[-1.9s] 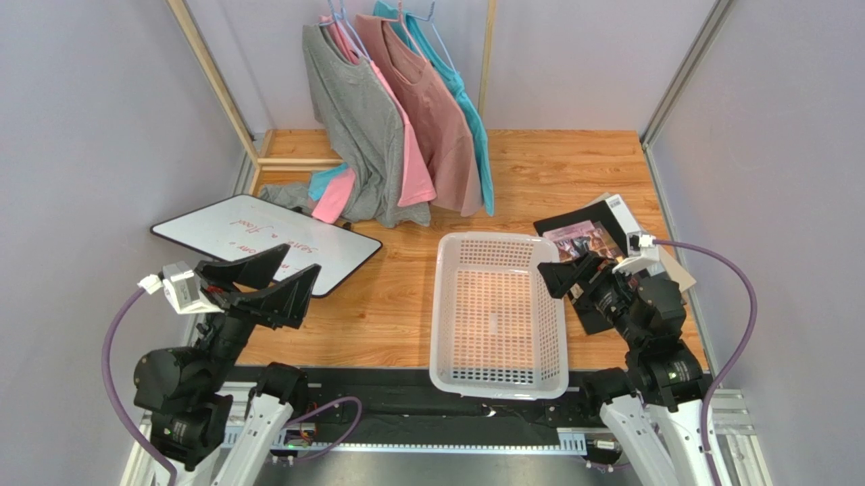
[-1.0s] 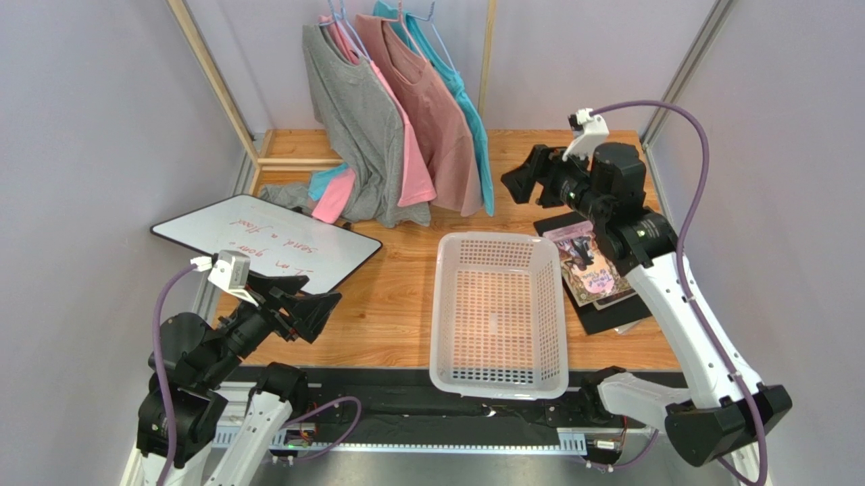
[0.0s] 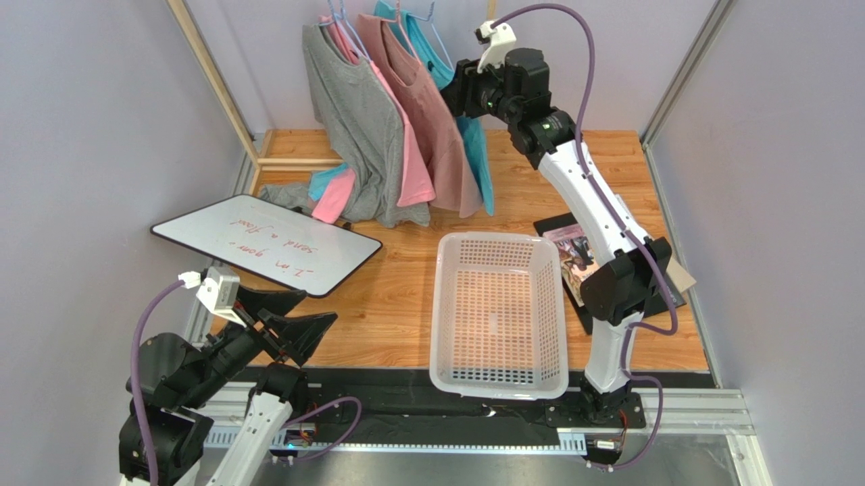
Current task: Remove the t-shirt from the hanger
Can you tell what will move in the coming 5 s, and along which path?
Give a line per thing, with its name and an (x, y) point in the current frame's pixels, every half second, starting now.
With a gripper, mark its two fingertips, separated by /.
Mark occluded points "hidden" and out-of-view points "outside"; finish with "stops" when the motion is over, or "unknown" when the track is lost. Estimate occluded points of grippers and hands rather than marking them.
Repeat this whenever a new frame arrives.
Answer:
turquoise t-shirt: (446, 103) (441, 104) (436, 102) (434, 97) (433, 98) (432, 99) (432, 101) (442, 109) (472, 126) (505, 146) (525, 113)
light blue wire hanger: (424, 43) (422, 43) (422, 39) (426, 32) (427, 33) (427, 35) (427, 37) (438, 44) (474, 61) (519, 66) (559, 21)
dusty rose t-shirt: (424, 116) (420, 116) (416, 115) (414, 114) (411, 115) (409, 116) (408, 118) (412, 123) (425, 136) (427, 140) (410, 133)
bright pink t-shirt: (380, 124) (378, 124) (378, 124) (376, 122) (374, 122) (373, 123) (372, 124) (373, 126) (371, 131) (355, 132) (349, 119)
grey t-shirt: (357, 138) (357, 138) (359, 137) (356, 135) (353, 135) (353, 135) (352, 136) (352, 139) (346, 146) (339, 147) (338, 136)
robot's left gripper: (307, 291)/(334, 311) (306, 297)/(333, 316) (297, 305)/(324, 325) (294, 309)/(322, 329) (293, 309)/(321, 328) (293, 309)/(321, 328) (293, 309)/(321, 328) (296, 310)/(324, 329) (323, 305)/(345, 322) (355, 291)/(367, 303) (358, 288)/(367, 300)
robot's right gripper: (443, 92)/(460, 87) (443, 85)/(444, 84) (437, 84)/(437, 84) (439, 78)/(439, 78) (440, 83)/(440, 83) (441, 87)/(441, 87) (439, 80)/(439, 80) (450, 98)/(450, 98) (492, 121)/(492, 121) (543, 147)/(543, 147) (586, 56)/(586, 56)

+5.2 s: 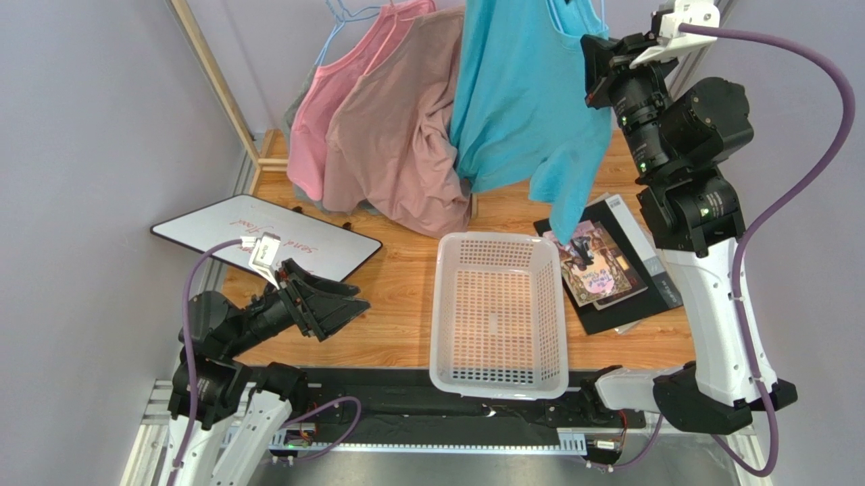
turquoise t-shirt: (530, 97) (559, 84) (512, 154) (521, 174) (521, 185) (515, 182) (512, 178) (514, 184) (519, 186) (519, 191) (506, 188)
light blue wire hanger: (570, 3) hidden (515, 72) (521, 100) (521, 121) (512, 118) (506, 109) (507, 108) (507, 109) (496, 127) (497, 126)
robot's left gripper: (358, 287)/(368, 300) (362, 268)/(374, 278) (428, 204)/(444, 221) (509, 135)/(529, 146) (551, 136)/(567, 141) (557, 124)/(557, 124) (558, 119)/(558, 119) (557, 117)/(557, 117) (554, 111)/(554, 111) (512, 88)/(512, 88) (514, 79)/(514, 79)
robot's right gripper: (596, 35)/(596, 35) (630, 22)/(630, 22) (552, 131)/(552, 131) (553, 164)/(553, 164) (545, 185)/(545, 185) (545, 228)/(579, 219) (554, 252)/(586, 247) (573, 252)/(600, 250) (587, 247)/(587, 247) (628, 266)/(628, 266) (581, 232)/(581, 232)

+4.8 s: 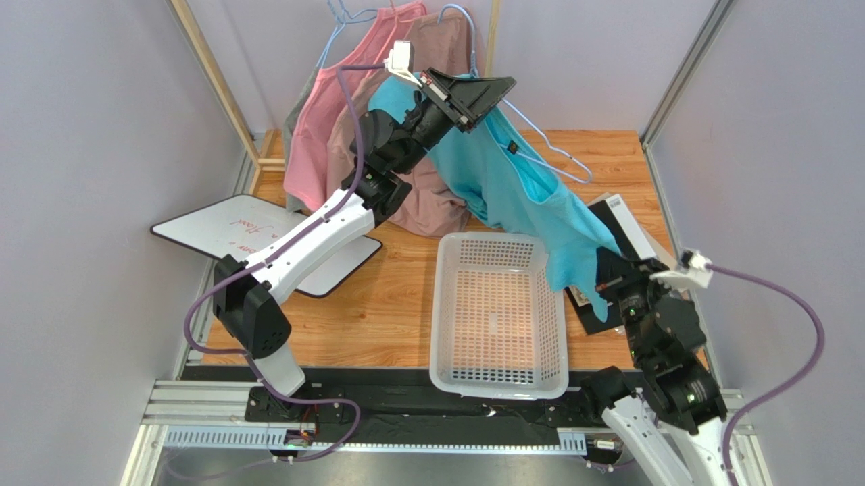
turquoise t-shirt: (511, 186) (496, 191) (489, 197) (489, 203) stops
light blue wire hanger: (496, 119) (499, 141) (500, 159) (494, 162) (463, 172) (419, 186) (407, 196) (442, 188) (479, 157) (472, 86) (483, 47)
robot's left gripper: (510, 77)/(510, 77) (528, 108)/(528, 108) (528, 128)/(528, 128) (518, 107)/(518, 107) (501, 147)/(501, 147) (449, 162)/(449, 162) (450, 191)/(450, 191) (476, 191)/(476, 190) (433, 212)/(448, 223) (388, 268)/(402, 283) (372, 275)/(385, 294)
robot's right gripper: (601, 249)/(601, 249) (547, 196)/(547, 196) (532, 167)/(532, 167) (522, 142)/(529, 143) (510, 181)/(547, 186) (491, 259)/(521, 243) (468, 295)/(481, 276) (480, 277)/(480, 277) (508, 245)/(508, 245) (485, 175)/(485, 175) (482, 126)/(482, 126)

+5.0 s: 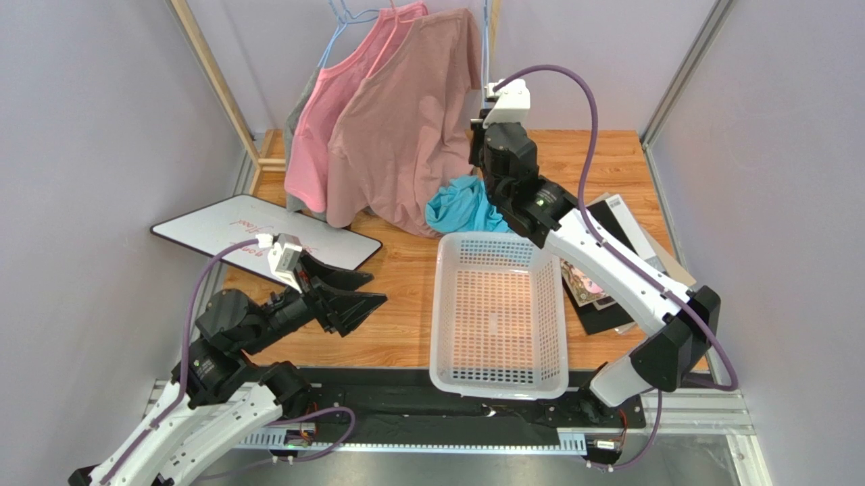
turquoise t-shirt: (489, 207) (489, 207) (489, 207) (489, 207) (489, 207) (489, 207) (488, 209) (508, 197) (537, 181) (541, 189) (538, 210)
light blue wire hanger: (484, 47) (471, 44) (460, 40) (473, 46) (482, 54) stops
robot's left gripper: (373, 275)/(386, 294) (366, 276)/(381, 295) (368, 276)/(384, 295) (369, 277)/(384, 296) (373, 279)/(387, 297) (382, 278)/(397, 294) (386, 281)/(400, 295) (383, 283)/(396, 297) (390, 290)/(401, 302) stops
robot's right gripper: (483, 128)/(483, 128) (475, 117)/(475, 117) (462, 118)/(462, 118) (461, 140)/(500, 144) (513, 157)/(551, 166) (487, 194)/(520, 200) (493, 219)/(520, 223) (526, 197)/(526, 197) (562, 152)/(562, 152) (593, 97)/(593, 97) (583, 141)/(583, 141)

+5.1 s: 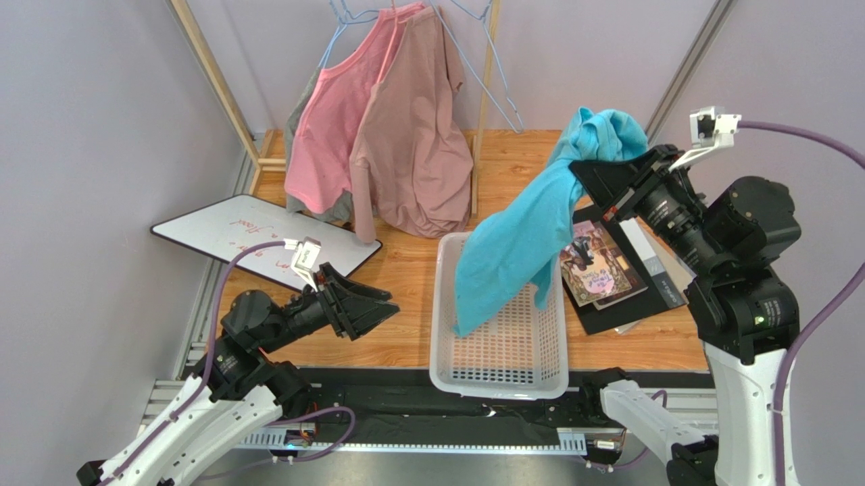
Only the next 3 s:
turquoise t-shirt: (535, 221) (499, 278) (493, 316) (488, 319) (486, 321) (487, 316) (489, 314)
robot's right gripper: (577, 162)/(577, 162) (506, 237)/(506, 237) (524, 306)/(524, 306) (502, 320)/(503, 320) (479, 318)/(497, 318) (480, 296)/(517, 294) (491, 306)/(517, 307)

